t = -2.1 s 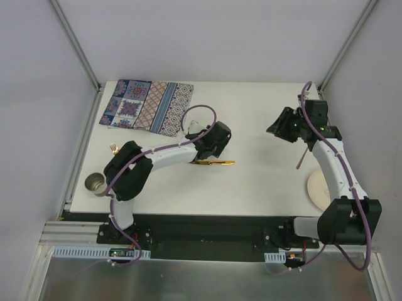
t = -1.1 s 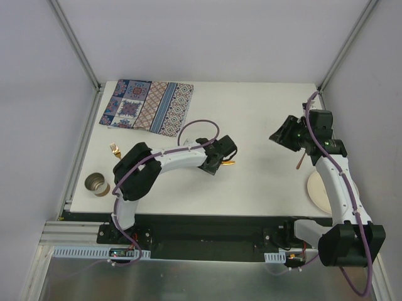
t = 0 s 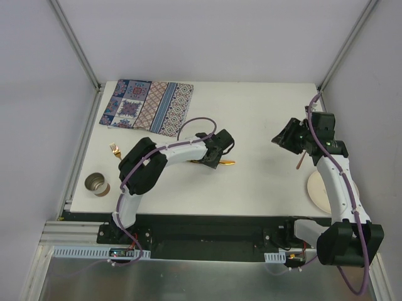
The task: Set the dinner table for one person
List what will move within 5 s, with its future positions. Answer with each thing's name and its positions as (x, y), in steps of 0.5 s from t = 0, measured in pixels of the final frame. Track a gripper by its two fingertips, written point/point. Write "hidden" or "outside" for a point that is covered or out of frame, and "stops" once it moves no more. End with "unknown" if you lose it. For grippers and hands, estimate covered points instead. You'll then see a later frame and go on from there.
gold knife: (212, 162) (208, 155) (205, 147) stops
robot's left gripper: (213, 163)/(215, 158) (209, 156)/(209, 155) (202, 148)/(203, 148) (206, 149)/(206, 149) (203, 147)/(205, 147) (181, 119)/(192, 117) (156, 122)/(170, 118) (149, 120)/(163, 115) (141, 126)/(156, 120) (139, 131)/(157, 125) (142, 132)/(160, 127)
robot's right gripper: (273, 140)/(280, 144) (274, 140)/(281, 144) (274, 140)/(280, 143) (273, 138)/(279, 142) (254, 143)/(262, 147) (225, 144)/(235, 146) (206, 150)/(216, 151) (201, 152)/(210, 153) (201, 156)/(209, 158) (206, 152)/(216, 151) (212, 156)/(222, 153)

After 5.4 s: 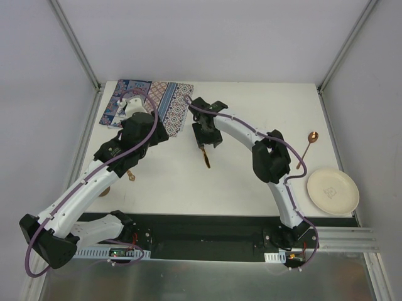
gold knife: (203, 147) (203, 147) (203, 147) (203, 147) (205, 147) (205, 147) (218, 141) stops
robot's right gripper: (204, 150)/(214, 147) (198, 156)/(208, 154) (198, 157)/(208, 154) (203, 154)/(208, 154) (206, 154)/(208, 154) (208, 153)/(209, 153) (236, 141)/(236, 141) (240, 139)/(244, 140) (219, 144)/(227, 145) (217, 146)/(226, 146) (220, 146)/(222, 146)

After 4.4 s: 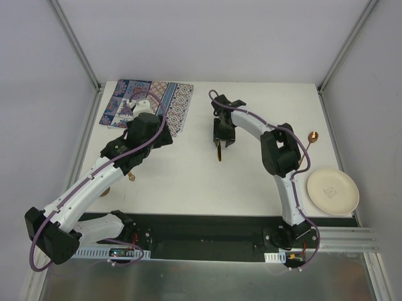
gold knife: (219, 140) (219, 140) (221, 140) (239, 137) (252, 133) (263, 128) (268, 126) (264, 127) (264, 128) (267, 125) (269, 122)
robot's left gripper: (149, 136)/(168, 133) (149, 136)/(168, 133) (147, 135)/(167, 132) (147, 135)/(166, 132) (147, 135)/(167, 132) (148, 136)/(167, 132) (149, 136)/(168, 134) (148, 137)/(167, 134) (144, 139)/(163, 137) stops
robot's right gripper: (218, 146)/(226, 146) (219, 146)/(223, 146) (221, 144)/(222, 144) (244, 142)/(246, 142) (254, 138)/(256, 138) (280, 124)/(280, 124) (265, 126)/(271, 128) (260, 136)/(267, 139) (265, 137)/(265, 138) (279, 128)/(279, 128) (282, 129)/(285, 131)

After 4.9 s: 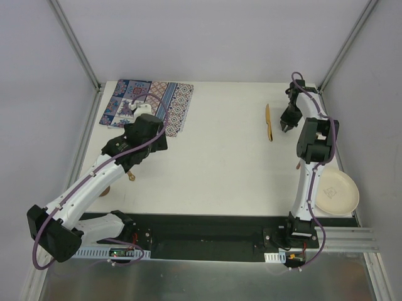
gold knife: (269, 122) (267, 122) (267, 122) (267, 122) (272, 123) (281, 125) (292, 128) (299, 130) stops
robot's left gripper: (141, 142)/(161, 140) (152, 140)/(170, 139) (156, 140)/(174, 139) (154, 138)/(172, 136) (147, 133)/(166, 131) (146, 132)/(165, 130) (147, 133)/(166, 131) (149, 125)/(166, 120) (138, 142)/(143, 128) (138, 131)/(142, 117) (111, 120)/(113, 105)
robot's right gripper: (284, 130)/(286, 131) (268, 127)/(272, 128) (253, 125)/(255, 126) (259, 125)/(261, 126) (268, 128)/(270, 129) (283, 129)/(285, 130) (287, 130)/(291, 132) (244, 123)/(251, 126) (240, 140)/(247, 142) (236, 140)/(242, 142) (236, 141)/(242, 143)

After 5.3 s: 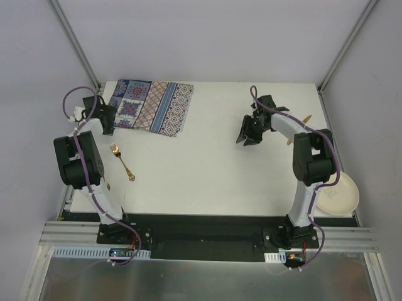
robot's left gripper: (113, 127)/(115, 112) (100, 124)/(102, 109) (101, 130)/(103, 115) (102, 123)/(103, 113) (104, 120)/(104, 119) (108, 115)/(108, 114) (110, 100)/(110, 100) (116, 94)/(116, 94) (124, 83)/(124, 83) (135, 78)/(135, 78) (147, 79)/(147, 79)
robot's right gripper: (238, 142)/(244, 144) (239, 143)/(246, 146) (240, 143)/(246, 145) (242, 142)/(248, 145) (243, 144)/(246, 145) (233, 143)/(237, 145) (212, 130)/(221, 133) (188, 126)/(200, 127) (188, 140)/(199, 142) (181, 128)/(191, 131) (175, 120)/(185, 122)

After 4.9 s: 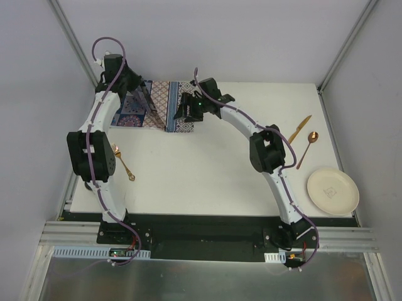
patterned cloth placemat: (154, 105) (155, 105) (155, 105) (155, 105) (155, 105) (155, 105) (155, 105) (154, 105) (153, 105) (153, 105) (162, 112)
robot's left gripper: (143, 79)/(143, 78) (168, 83)/(169, 83) (156, 92)/(163, 85) (146, 100)/(153, 93) (144, 104)/(150, 97) (146, 103)/(151, 96) (144, 101)/(149, 94) (141, 95)/(147, 88) stops
robot's right gripper: (175, 119)/(185, 121) (180, 122)/(187, 125) (188, 134)/(195, 139) (183, 115)/(189, 119) (195, 122)/(201, 128) (198, 120)/(204, 126) (190, 123)/(196, 129) (186, 124)/(192, 129) (187, 127)/(189, 128) (188, 127)/(188, 127) (210, 140)/(210, 140)

